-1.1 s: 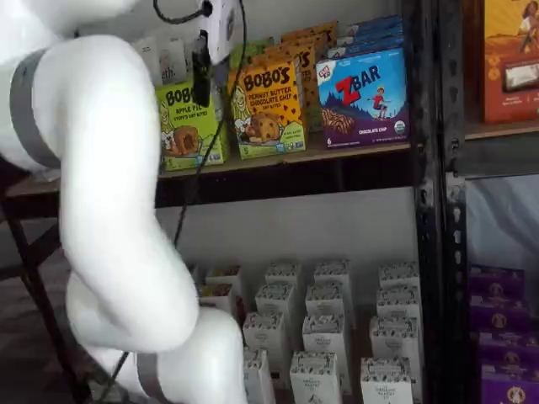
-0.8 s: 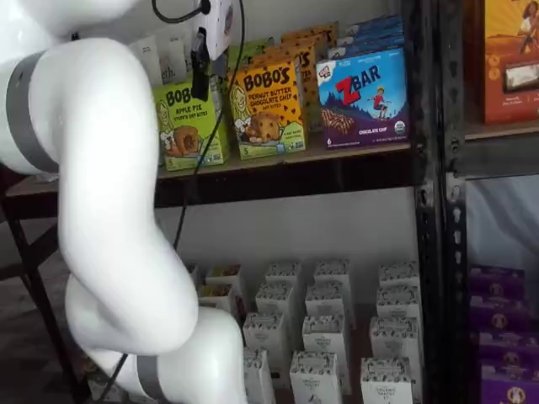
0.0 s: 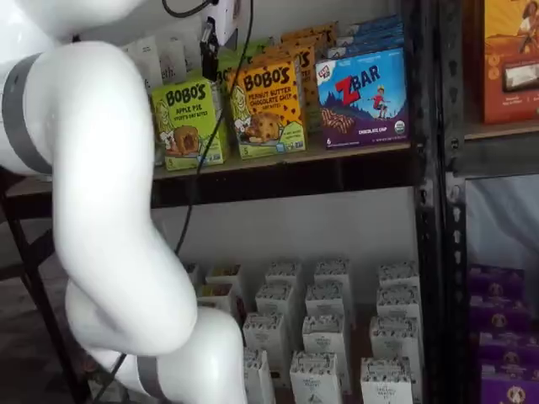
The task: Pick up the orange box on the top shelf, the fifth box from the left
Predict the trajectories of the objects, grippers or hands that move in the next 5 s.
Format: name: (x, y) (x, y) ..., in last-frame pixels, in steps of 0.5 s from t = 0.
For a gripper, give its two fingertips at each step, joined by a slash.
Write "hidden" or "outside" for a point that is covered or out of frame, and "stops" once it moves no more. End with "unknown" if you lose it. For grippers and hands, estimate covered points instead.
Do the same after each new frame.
gripper: (211, 77)/(229, 49) (228, 75)/(244, 46) (245, 83)/(259, 54) (255, 92)/(267, 67) (258, 98)/(269, 75) (259, 98)/(270, 75) (260, 99)/(269, 80) (262, 98)/(269, 83) stops

